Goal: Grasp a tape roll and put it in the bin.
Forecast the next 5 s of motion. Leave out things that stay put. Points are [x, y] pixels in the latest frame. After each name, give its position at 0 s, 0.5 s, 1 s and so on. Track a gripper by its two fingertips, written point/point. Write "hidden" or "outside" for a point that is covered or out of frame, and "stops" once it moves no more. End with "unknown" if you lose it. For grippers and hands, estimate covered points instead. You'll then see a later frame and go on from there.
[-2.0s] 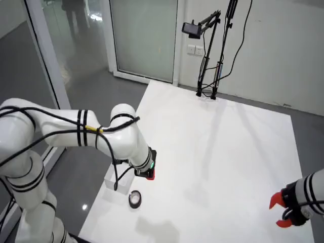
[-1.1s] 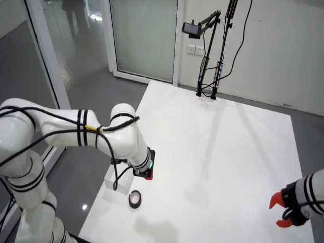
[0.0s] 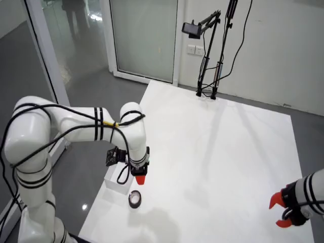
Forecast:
gripper: [142, 165]/[140, 182] [139, 168]/[138, 183] [139, 172]/[138, 187] [138, 179]/[137, 194] [138, 183]/[137, 197] [138, 182]/[137, 196] [138, 182]/[138, 196] [139, 184]/[138, 195] [139, 190]/[139, 193] [141, 193]/[141, 194] [142, 190]/[142, 191]

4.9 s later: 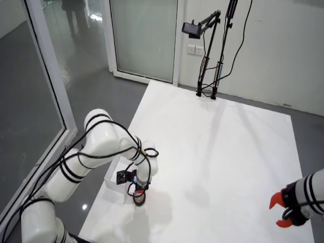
black tape roll: [139, 197] [137, 185] [135, 173] [130, 164] [123, 158] [122, 160] [122, 165] [124, 172] stops
gripper: [142, 192]/[142, 192] [143, 183]/[143, 183] [138, 166]/[138, 167] [129, 153]/[129, 153] [122, 149]/[122, 149] [124, 157]/[124, 157] [123, 161]/[124, 162] [122, 155]/[126, 172] [123, 156]/[127, 173] [125, 163]/[125, 163] [125, 153]/[125, 153]

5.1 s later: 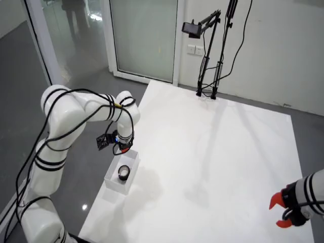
gripper: [125, 151]/[125, 151] [132, 144]/[132, 144] [141, 159]/[141, 159] [145, 187]/[145, 187] [142, 207]/[142, 207] [140, 212]/[140, 212] [142, 202]/[142, 203] [142, 191]/[142, 191] [142, 186]/[142, 186] [142, 172]/[142, 172] [140, 163]/[140, 163]

